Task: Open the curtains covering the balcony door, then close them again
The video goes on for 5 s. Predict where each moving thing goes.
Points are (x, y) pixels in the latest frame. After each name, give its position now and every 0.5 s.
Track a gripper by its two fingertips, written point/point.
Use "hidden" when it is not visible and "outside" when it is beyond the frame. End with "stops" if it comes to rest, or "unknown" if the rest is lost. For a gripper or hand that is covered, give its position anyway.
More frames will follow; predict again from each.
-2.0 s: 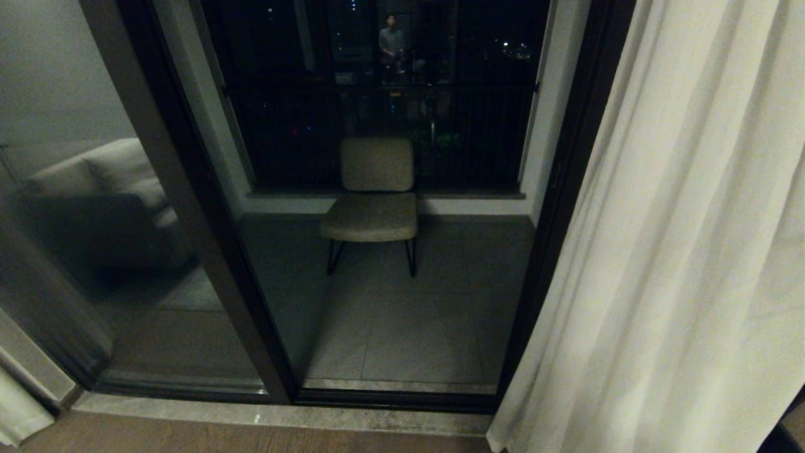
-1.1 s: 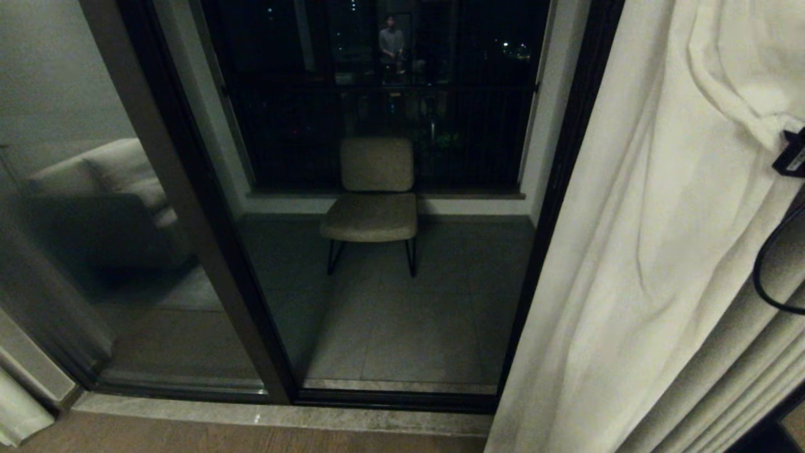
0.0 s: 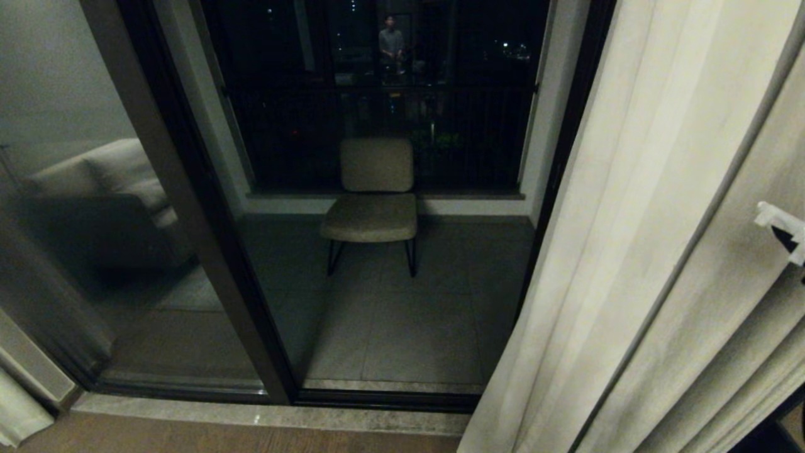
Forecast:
white sheer curtain: (624, 208) (626, 208) (634, 208) (643, 211) (651, 214) (659, 217) (667, 220) (696, 234) (717, 258) (725, 290) (732, 317)
robot's right gripper: (767, 195)/outside (793, 191)/(795, 191) (679, 128)/(681, 128) (608, 125)/(609, 125) (649, 138)/(650, 138) (686, 130)/(687, 130) (741, 130)/(742, 130) (791, 136)/(793, 136) outside outside outside

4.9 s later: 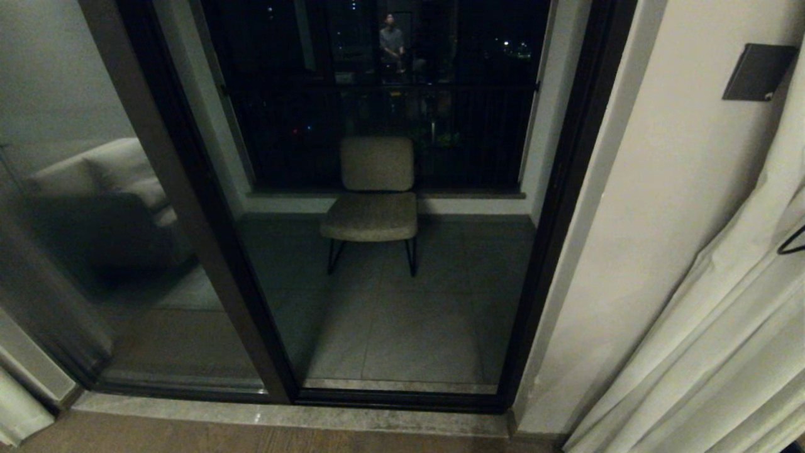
white sheer curtain: (732, 317) (733, 311) (716, 259) (693, 234) (672, 215) (653, 208) stops

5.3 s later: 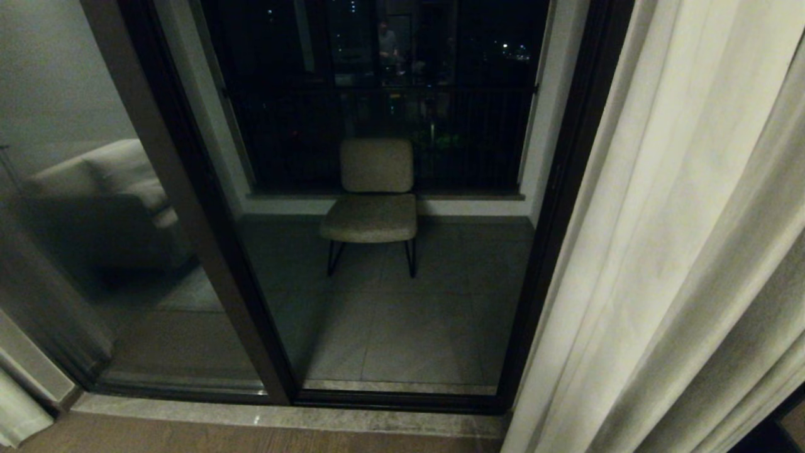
robot's right gripper: outside outside outside outside outside (734, 117)/(786, 116) (689, 88)/(762, 88) (660, 84)/(734, 86) (666, 83)/(742, 83) (718, 84)/outside (766, 71)/outside

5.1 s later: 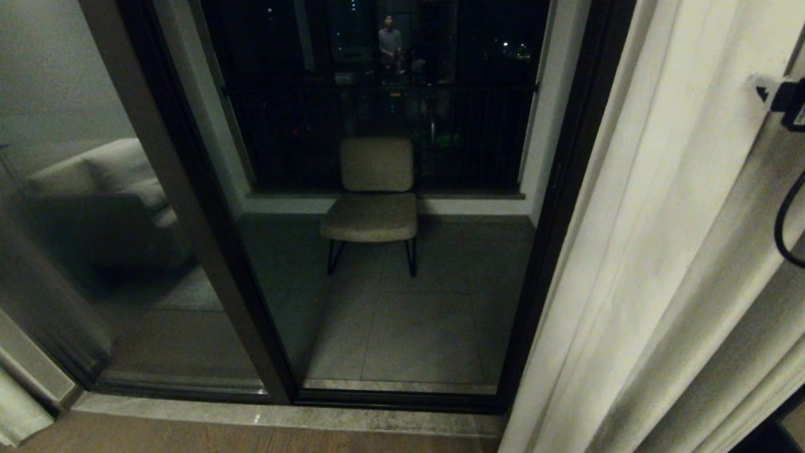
white sheer curtain: (645, 208) (642, 208) (633, 208) (629, 208) (629, 208) (632, 208) (639, 208) (646, 208) (652, 208) (655, 208) (670, 214)
robot's right gripper: (760, 69)/outside (699, 64)/(781, 64) (669, 82)/(742, 82) (651, 72)/(719, 72) (661, 73)/(699, 72) (691, 57)/(693, 57) (708, 55)/(711, 55) (717, 57)/(720, 57) (720, 54)/(723, 54) (732, 52)/(735, 52) (736, 59)/(739, 59)

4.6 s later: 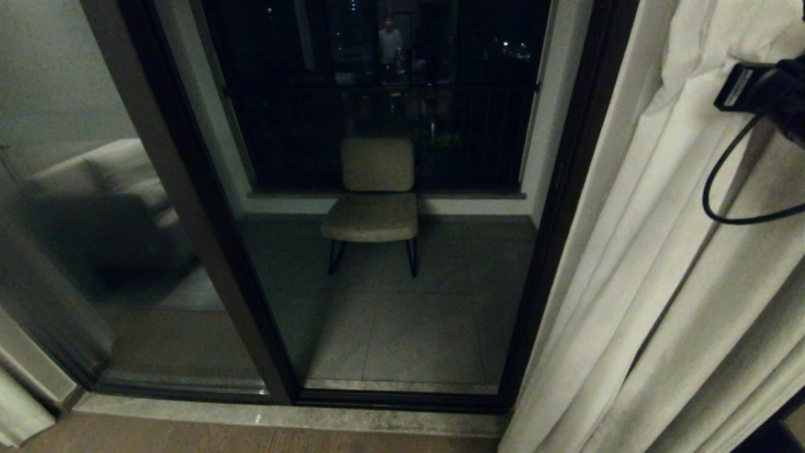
white sheer curtain: (658, 208) (673, 216) (681, 224) (686, 231) (686, 236) stops
robot's right gripper: (734, 53)/(737, 53) (739, 57)/(742, 58) (737, 59)/(740, 59) (739, 61)/(742, 61) (735, 64)/(738, 64) (711, 62)/(714, 62) (695, 67)/(698, 67) (686, 69)/(689, 69) stops

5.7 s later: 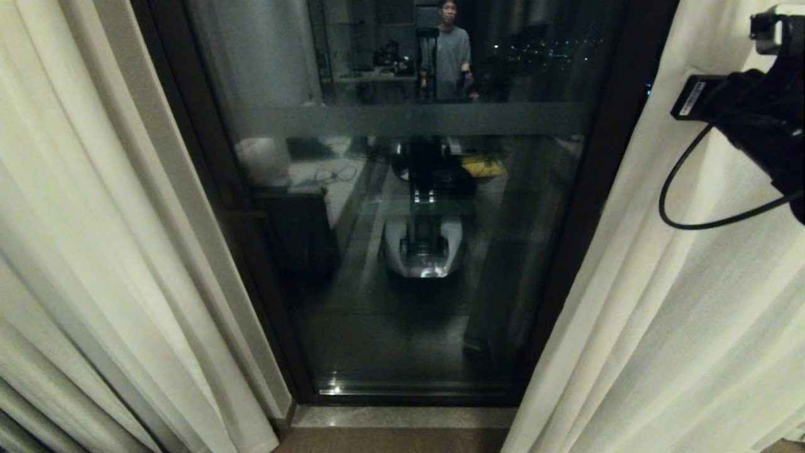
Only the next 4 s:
white sheer curtain: (687, 242) (684, 242) (682, 242) (676, 234) (671, 226) (653, 219) (641, 219) (641, 219) (650, 219)
robot's right gripper: (690, 68)/(692, 68) (693, 65)/(696, 65) (694, 64)/(696, 64) (676, 60)/(679, 60) (622, 59)/(625, 59) (569, 75)/(571, 75) (543, 83)/(545, 83) (545, 84)/(548, 84) (571, 68)/(573, 67)

